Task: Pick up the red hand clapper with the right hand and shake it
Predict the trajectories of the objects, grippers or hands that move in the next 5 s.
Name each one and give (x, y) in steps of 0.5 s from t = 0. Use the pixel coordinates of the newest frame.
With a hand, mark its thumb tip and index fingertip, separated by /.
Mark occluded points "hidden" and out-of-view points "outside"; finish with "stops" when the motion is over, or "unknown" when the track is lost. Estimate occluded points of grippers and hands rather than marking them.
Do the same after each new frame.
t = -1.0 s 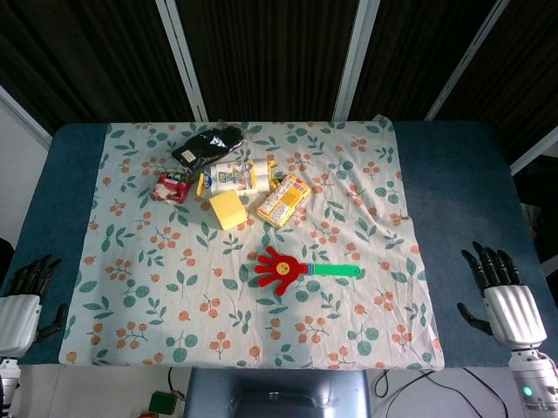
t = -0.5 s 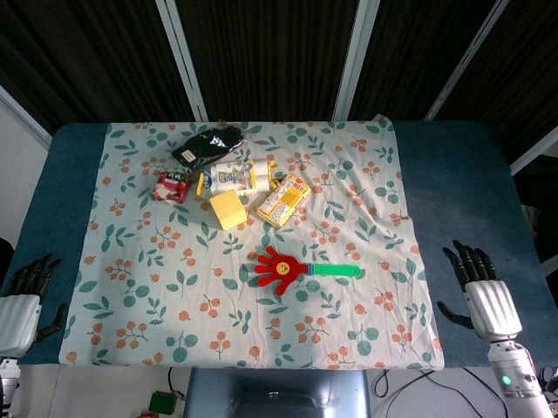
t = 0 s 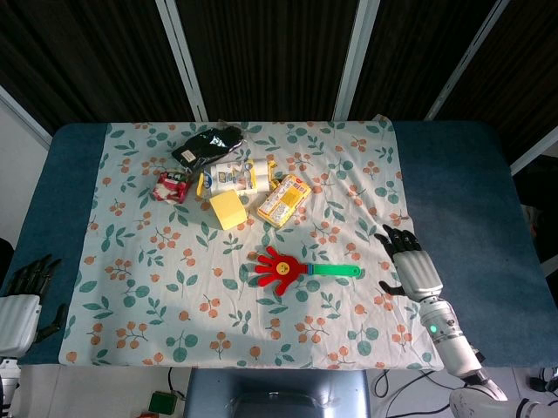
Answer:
red hand clapper with green handle: (303, 270) (303, 270) (303, 270) (303, 270) (303, 270) (302, 269) (296, 267) (295, 266) (286, 259) (292, 257) (289, 268)
right robot hand: (380, 282)/(376, 235) (337, 277)/(333, 249) (317, 280)/(315, 259) (319, 278)/(318, 262) (318, 277)/(318, 263) (317, 277)/(318, 264) (314, 274)/(314, 262) (310, 274)/(310, 262) (300, 270)/(302, 259) (306, 268)/(307, 256) (305, 276)/(306, 264)

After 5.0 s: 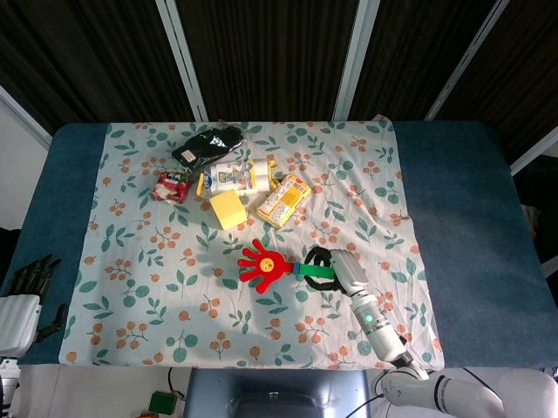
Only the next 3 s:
red hand clapper with green handle: (289, 268) (296, 249) (310, 239) (289, 268) (289, 277) stops
right robot hand: (305, 276)/(306, 264) (310, 263)/(311, 250) (321, 257)/(323, 243) (303, 278)/(305, 265) (305, 283)/(303, 265) (348, 287)/(340, 239) (440, 311)/(446, 256)

